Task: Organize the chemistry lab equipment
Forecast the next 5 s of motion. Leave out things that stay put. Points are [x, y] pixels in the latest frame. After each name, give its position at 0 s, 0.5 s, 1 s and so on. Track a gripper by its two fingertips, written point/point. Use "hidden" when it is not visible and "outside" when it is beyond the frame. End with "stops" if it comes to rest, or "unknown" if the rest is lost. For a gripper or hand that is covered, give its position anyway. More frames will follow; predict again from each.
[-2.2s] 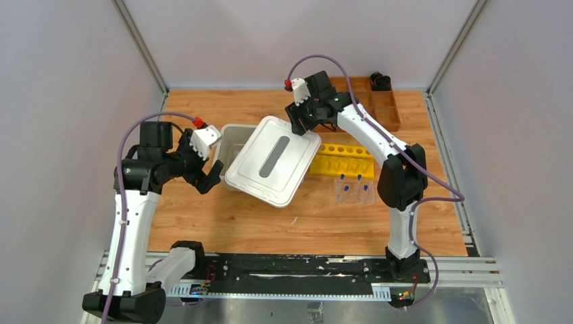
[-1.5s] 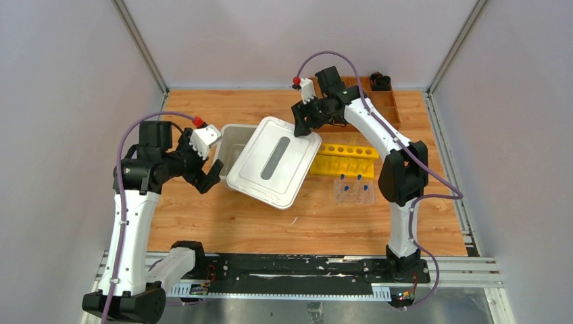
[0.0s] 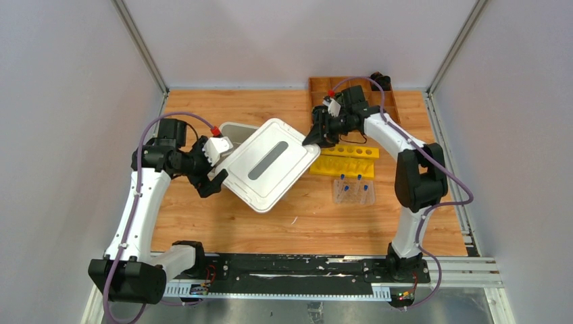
white lid with grey stripe: [269, 164] [265, 152] [260, 154] [258, 157] [254, 156] [251, 154] [249, 153] stops
robot's left gripper: [208, 166]/[221, 189] [203, 156]/[219, 179] [199, 149]/[217, 168] [203, 151]/[221, 168] [203, 153]/[221, 167] [198, 147]/[216, 161] [194, 138]/[211, 151] [194, 135]/[211, 148] [196, 131]/[214, 145] [192, 123]/[214, 139] [186, 143]/[202, 167]
robot's right gripper: [304, 144]/[309, 147] [308, 144]/[312, 147] [296, 152]/[301, 156] [297, 162]/[307, 168] [290, 170]/[301, 174] [281, 171]/[295, 174] [284, 174]/[300, 176] [279, 157]/[295, 158] [287, 153]/[301, 153] [291, 149]/[301, 149] [295, 144]/[310, 146]

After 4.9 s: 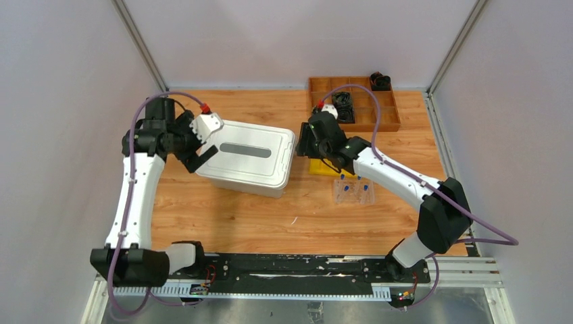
white lid with grey stripe: [245, 153] [246, 153] [248, 152] [251, 151] [253, 150] [256, 149] [256, 149] [257, 149] [260, 148] [265, 147] [269, 147]
white plastic bin: [246, 159] [247, 159] [248, 158] [251, 157] [253, 156] [256, 155] [256, 155] [257, 155] [260, 155] [265, 154] [269, 153]
robot's left gripper: [188, 138]/[204, 161] [188, 171]/[200, 196] [177, 154]/[196, 175] [178, 138]/[199, 159] [189, 145]/[209, 164] [181, 142]/[204, 157] [164, 146]/[191, 153] [185, 170]/[208, 173] [197, 166]/[219, 172] [194, 156]/[218, 160] [201, 156]/[225, 159]
robot's right gripper: [297, 148]/[311, 150] [285, 138]/[303, 138] [286, 141]/[303, 140] [287, 142]/[304, 141] [297, 131]/[311, 130] [293, 120]/[307, 119] [323, 117]/[345, 115] [396, 165]/[424, 175] [396, 171]/[422, 180] [387, 165]/[412, 171] [381, 169]/[407, 173]

